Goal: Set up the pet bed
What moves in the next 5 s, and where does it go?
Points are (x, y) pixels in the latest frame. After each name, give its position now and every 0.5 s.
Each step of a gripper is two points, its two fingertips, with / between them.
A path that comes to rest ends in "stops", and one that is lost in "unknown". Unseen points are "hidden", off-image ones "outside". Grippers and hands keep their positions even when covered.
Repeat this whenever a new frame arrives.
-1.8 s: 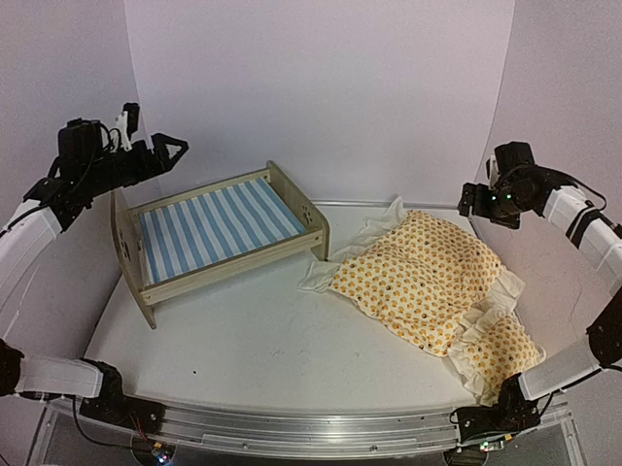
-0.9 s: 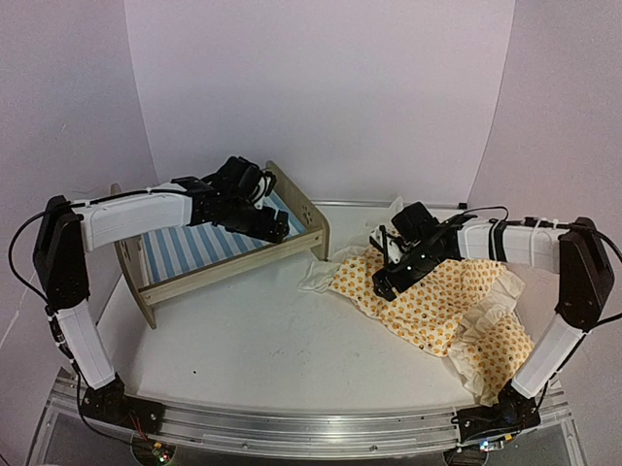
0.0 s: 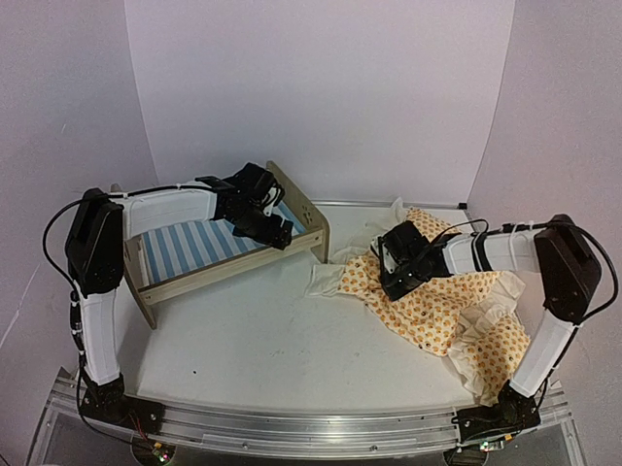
wooden pet bed frame: (218, 236) (218, 236) (231, 247) (247, 262) stops
large orange-patterned cushion with ties: (420, 279) (420, 258) (420, 215) (421, 166) (371, 185) (352, 185) (317, 211) (281, 237) (251, 260) stops
small ruffled orange-patterned pillow: (496, 353) (494, 352) (487, 351) (478, 350) stops
robot's left gripper: (257, 234)/(290, 243) (273, 242)/(299, 250) (295, 264)/(318, 274) (315, 262)/(346, 277) (289, 161)/(322, 166) (284, 153)/(295, 155) (178, 128)/(179, 128) (130, 135)/(131, 135) (120, 150)/(123, 151) (105, 158)/(130, 162) (150, 147)/(186, 140)
robot's right gripper: (388, 288)/(394, 284) (416, 219)/(416, 219) (430, 146)/(431, 147) (435, 85)/(435, 85) (385, 79)/(385, 79) (363, 80)/(363, 80) (286, 102)/(287, 102) (208, 196)/(213, 196) (281, 180)/(306, 182) (304, 192)/(328, 195) (301, 202)/(319, 205)

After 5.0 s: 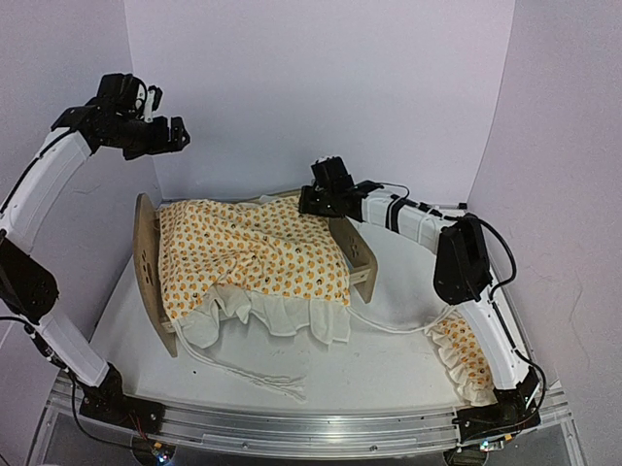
large orange-patterned cushion with ties: (251, 262) (251, 262) (251, 262) (251, 262) (254, 259) (263, 252) (266, 250) (266, 250) (266, 249) (261, 250) (258, 251)
robot's left gripper: (151, 147)/(187, 140) (147, 170)/(181, 161) (188, 168)/(220, 161) (187, 162)/(220, 155) (186, 166)/(219, 159) (184, 168)/(217, 161) (184, 174)/(217, 167) (214, 227)/(250, 234) (206, 273)/(231, 287) (190, 279)/(194, 282) (164, 261)/(188, 272)
robot's right gripper: (301, 202)/(317, 205) (298, 157)/(299, 157) (300, 179)/(324, 182) (294, 196)/(325, 204) (297, 203)/(314, 207) (300, 181)/(301, 181) (291, 167)/(316, 161) (346, 177)/(380, 168) (357, 244)/(388, 234) (359, 258)/(389, 247) (366, 286)/(385, 277)

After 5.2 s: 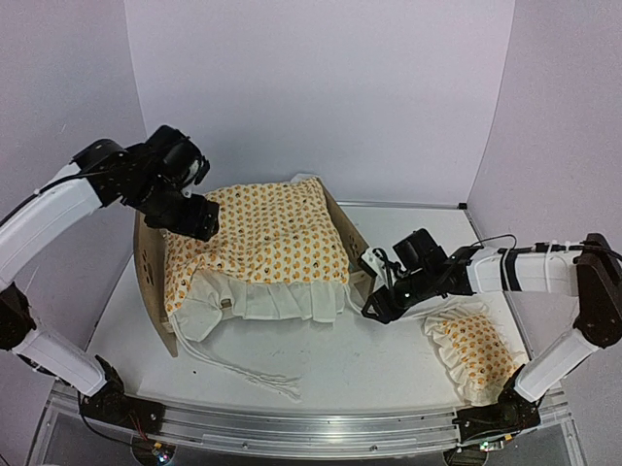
wooden pet bed frame: (248, 262) (248, 262) (248, 262) (241, 263) (230, 265) (230, 265) (231, 265) (235, 264) (240, 261) stops
large orange-patterned cushion with ties: (257, 252) (257, 252) (257, 252) (250, 255) (239, 260) (239, 260) (240, 261) (244, 263) (248, 263) stops
robot's left gripper: (181, 223)/(218, 232) (271, 227)/(301, 231) (301, 249)/(331, 259) (296, 245)/(328, 256) (298, 246)/(331, 257) (241, 206)/(283, 206) (103, 197)/(139, 188) (119, 219)/(140, 216) (154, 196)/(172, 192) (114, 188)/(146, 175) (139, 270)/(159, 253)
robot's right gripper: (364, 313)/(377, 301) (391, 287)/(410, 282) (391, 313)/(406, 308) (382, 324)/(390, 321) (353, 311)/(357, 310) (336, 241)/(360, 239) (320, 229)/(339, 227) (328, 228)/(333, 227) (351, 242)/(356, 243) (322, 228)/(354, 213) (239, 321)/(252, 285)

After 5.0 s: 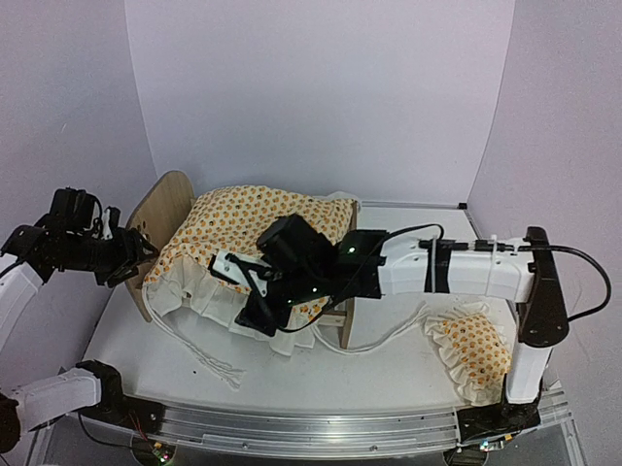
robot's left gripper: (139, 270)/(159, 253) (173, 293)/(194, 278) (170, 291)/(194, 274) (151, 279)/(182, 262) (262, 271)/(296, 273) (306, 267)/(335, 279) (283, 262)/(283, 262) (280, 236)/(281, 236) (279, 234)/(280, 235) (277, 240)/(278, 241) (245, 231)/(269, 235)
robot's right gripper: (239, 321)/(252, 285) (229, 332)/(239, 302) (259, 319)/(259, 319) (262, 338)/(277, 305) (370, 280)/(395, 264) (357, 316)/(372, 301) (326, 327)/(335, 320) (309, 313)/(313, 310) (305, 308)/(306, 308) (305, 274)/(305, 274) (298, 273)/(298, 273)

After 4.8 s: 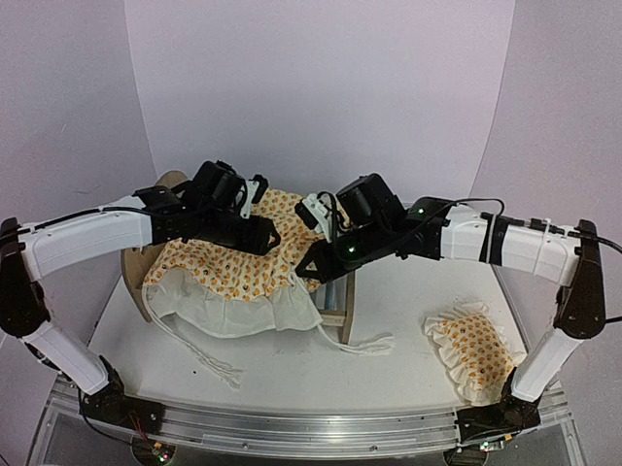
robot's left gripper: (256, 237)/(279, 241) (270, 263)/(288, 268) (293, 280)/(301, 281) (286, 286)/(287, 286) (294, 283)/(295, 284) (289, 275)/(289, 275) (285, 274)/(286, 274) (284, 273)/(285, 273) (284, 273)/(285, 273) (283, 277)/(284, 277) (279, 275)/(280, 275)
robot's right gripper: (298, 272)/(299, 272) (297, 260)/(298, 260) (292, 258)/(292, 258) (313, 291)/(326, 282) (307, 306)/(313, 300) (297, 320)/(298, 318) (293, 324)/(302, 318) (300, 305)/(307, 301) (291, 296)/(292, 296) (318, 264)/(318, 264) (323, 272)/(324, 272)

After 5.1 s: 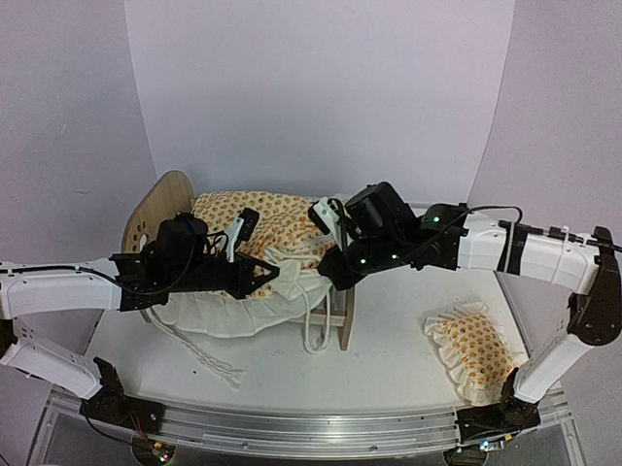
robot's left gripper: (276, 271)/(277, 271) (275, 274)/(275, 274) (259, 272)/(260, 272) (255, 268)/(256, 269) (253, 265)/(254, 265) (254, 265)/(255, 266) (256, 265)/(256, 266) (259, 267)/(260, 267) (261, 265)/(262, 266) (262, 266)/(263, 266) (267, 271)/(268, 271)
robot's right gripper: (320, 270)/(321, 270) (316, 250)/(319, 249) (317, 292)/(330, 284) (313, 323)/(327, 313) (312, 345)/(330, 333) (318, 347)/(335, 338) (319, 327)/(320, 327) (322, 271)/(323, 271) (333, 262)/(334, 261) (328, 282)/(329, 281) (327, 301)/(354, 283)

